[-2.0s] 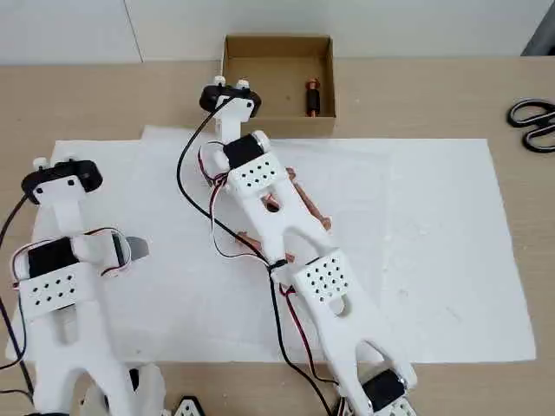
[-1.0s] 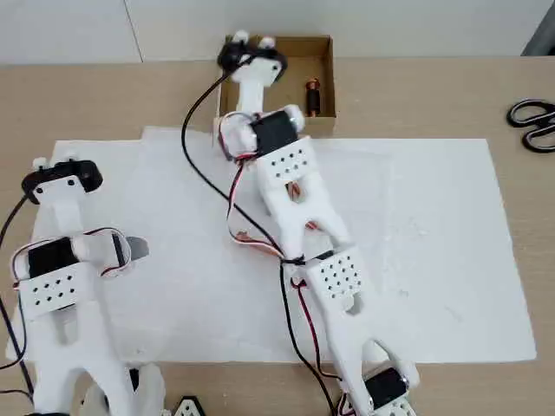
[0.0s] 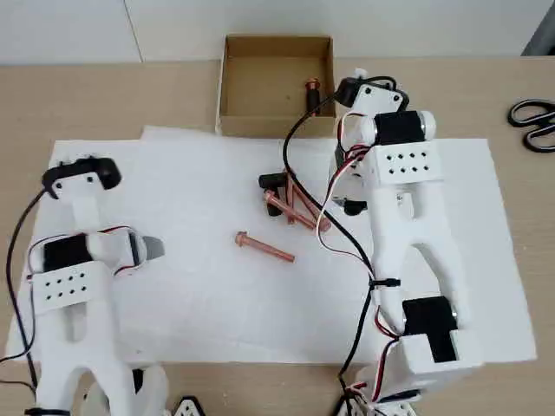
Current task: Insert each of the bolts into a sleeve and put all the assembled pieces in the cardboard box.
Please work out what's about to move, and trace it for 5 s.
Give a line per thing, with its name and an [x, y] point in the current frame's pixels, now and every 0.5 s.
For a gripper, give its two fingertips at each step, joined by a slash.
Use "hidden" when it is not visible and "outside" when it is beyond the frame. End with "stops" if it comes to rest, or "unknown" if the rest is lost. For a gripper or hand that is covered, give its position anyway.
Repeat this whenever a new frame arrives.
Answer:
black sleeve: [355, 205] [354, 231] [356, 248] [356, 251] [353, 251] [351, 251] [354, 244] [360, 233] [365, 231] [370, 229] [372, 229]
left gripper: [113, 252]/[163, 248] [154, 248]/[206, 248] [155, 248]/[207, 248] [155, 248]/[207, 248] [155, 248]/[207, 248] [155, 248]/[207, 248] [153, 241]/[206, 240] [160, 233]/[213, 228] [185, 240]/[235, 228] [210, 247]/[258, 228] [231, 255]/[274, 233]
right gripper: [343, 205]/[366, 207] [343, 232]/[365, 234] [345, 249]/[367, 250] [346, 252]/[368, 254] [343, 252]/[364, 254] [341, 252]/[362, 254] [343, 243]/[365, 244] [349, 229]/[371, 231] [354, 228]/[376, 230] [359, 227]/[381, 229] [361, 227]/[383, 229]

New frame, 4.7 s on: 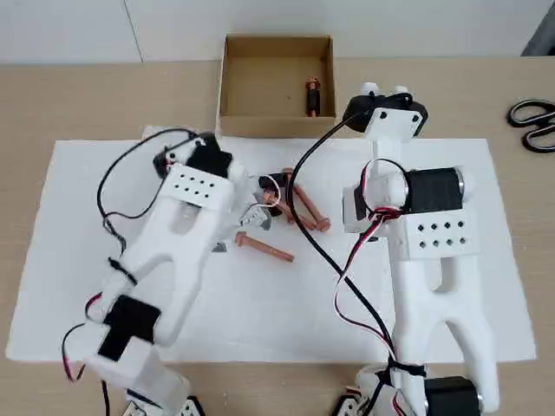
copper bolt: [265, 247] [265, 247] [263, 247] [250, 253] [229, 232] [204, 237] [199, 240] [199, 241] [196, 232] [194, 220] [191, 209]
left gripper: [220, 250]/[267, 228] [238, 258]/[279, 237] [243, 251]/[267, 239] [236, 246]/[251, 241] [220, 221]/[235, 219] [198, 227]/[215, 229] [194, 225]/[217, 230] [191, 230]/[215, 235] [189, 222]/[211, 226] [187, 210]/[206, 213] [186, 198]/[202, 200]

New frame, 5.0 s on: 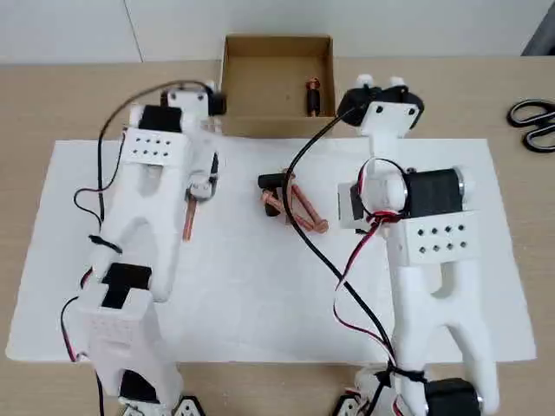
black sleeve: [365, 223] [373, 219] [364, 216] [347, 216] [337, 220] [326, 224] [326, 221] [325, 220] [322, 221] stops
copper bolt: [191, 209] [195, 215] [203, 210] [219, 193] [242, 173] [265, 154] [280, 169] [291, 179] [297, 181] [303, 184] [308, 187]
left gripper: [186, 198]/[202, 200] [189, 194]/[206, 196] [196, 185]/[213, 186] [210, 171]/[227, 171] [233, 156]/[252, 157] [256, 141]/[276, 143] [270, 159]/[290, 160] [282, 170]/[302, 172] [288, 173]/[309, 174] [294, 176]/[315, 177] [299, 180]/[320, 180]
right gripper: [354, 220]/[376, 221] [359, 214]/[384, 213] [350, 209]/[376, 207] [333, 209]/[358, 207] [323, 215]/[348, 211] [313, 221]/[338, 215] [313, 219]/[338, 213] [312, 218]/[337, 212] [309, 220]/[333, 213] stops

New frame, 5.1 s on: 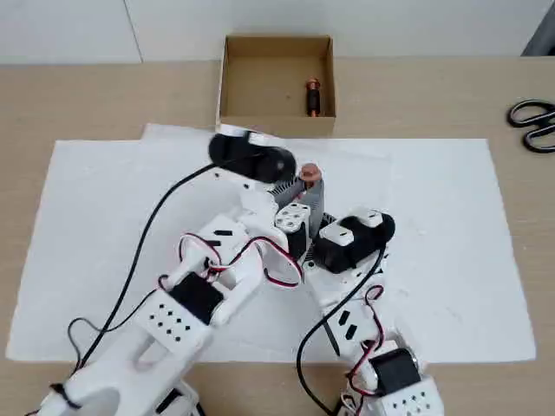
black sleeve: [318, 222] [317, 222] hidden hidden hidden [342, 206] hidden hidden hidden hidden hidden
copper bolt: [309, 188] [309, 190] hidden hidden hidden [341, 203] hidden hidden hidden hidden hidden
left gripper: [300, 180]/[321, 181] [299, 181]/[320, 183] [292, 189]/[330, 195] [284, 197]/[341, 207] [238, 205]/[294, 208] [152, 208]/[205, 202] [153, 209]/[205, 207] [154, 210]/[206, 212] stops
right gripper: [307, 222]/[330, 215] [306, 222]/[329, 215] [307, 222]/[330, 215] [307, 222]/[330, 215] [312, 216]/[337, 209] [328, 198]/[356, 191] [318, 132]/[343, 125] [309, 66]/[330, 60] [302, 86]/[322, 81] [297, 94]/[317, 89] [291, 68]/[330, 60]

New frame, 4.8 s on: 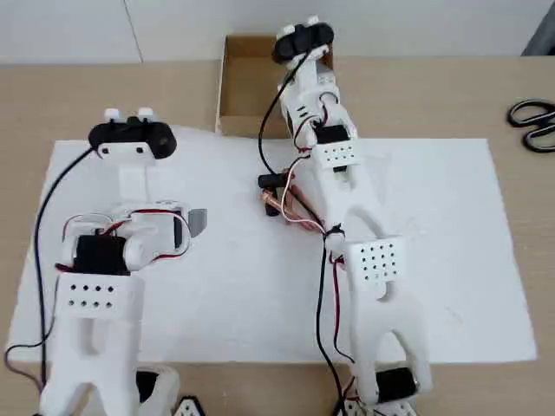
left gripper: [154, 213]/[206, 216] [154, 213]/[206, 216] [166, 192]/[217, 190] [209, 196]/[251, 181] [239, 205]/[276, 179] [256, 220]/[297, 186] [258, 230]/[304, 189] [257, 232]/[301, 191] [257, 231]/[283, 207] [258, 228]/[279, 210] [259, 218]/[279, 204]
right gripper: [289, 88]/[321, 81] [295, 38]/[343, 27] [305, 54]/[366, 42] [403, 19]/[484, 21] [416, 99]/[499, 104] [408, 185]/[483, 188] [406, 206]/[472, 211] [407, 204]/[472, 211] [408, 202]/[473, 210] stops

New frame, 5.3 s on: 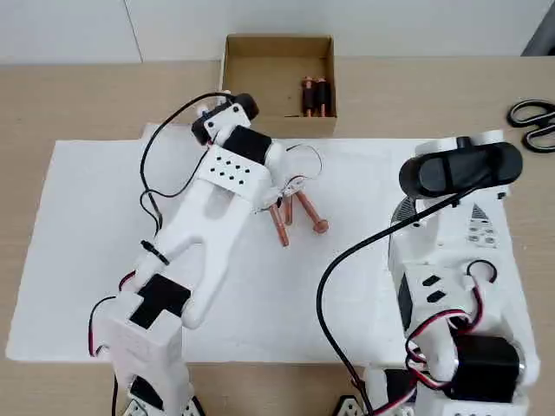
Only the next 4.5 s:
copper bolt: [275, 216] [245, 211] [229, 236] [227, 232] [228, 221] [228, 204] [198, 208] [168, 212] [156, 214] [156, 214]
black sleeve: hidden [249, 192] [234, 217] stops
black sleeve: hidden [272, 181] [272, 181] [273, 184] [257, 205] stops
left gripper: [259, 210]/[279, 200] [236, 200]/[258, 196] [224, 224]/[243, 225] [222, 224]/[238, 224] [223, 208]/[238, 210] [225, 191]/[240, 192] [193, 194]/[209, 197] [162, 198]/[178, 201] [149, 200]/[166, 203] [149, 200]/[166, 204]
right gripper: [408, 198]/[476, 205] [408, 198]/[476, 205] [408, 198]/[476, 205] [408, 198]/[476, 205] [405, 198]/[469, 205] [405, 195]/[473, 202] [358, 195]/[419, 190] [311, 195]/[364, 178] [285, 190]/[335, 170] [272, 182]/[323, 165]

